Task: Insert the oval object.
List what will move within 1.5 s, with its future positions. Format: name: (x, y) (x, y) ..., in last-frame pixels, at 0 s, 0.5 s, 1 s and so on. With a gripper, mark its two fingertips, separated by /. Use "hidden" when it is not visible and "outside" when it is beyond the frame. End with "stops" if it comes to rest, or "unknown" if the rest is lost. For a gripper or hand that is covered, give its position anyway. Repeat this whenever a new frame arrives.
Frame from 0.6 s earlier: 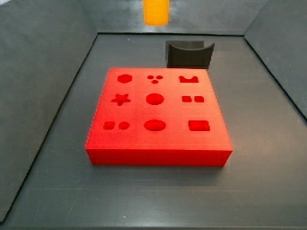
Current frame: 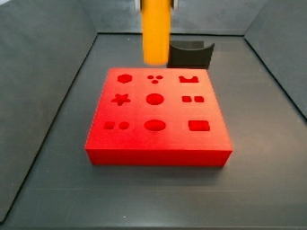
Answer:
orange oval peg: (156, 25) (159, 59) (161, 76) (159, 91)
robot gripper: (139, 11)/(174, 9) (144, 54)/(177, 53) (147, 72)/(178, 71) (146, 87)/(175, 86)

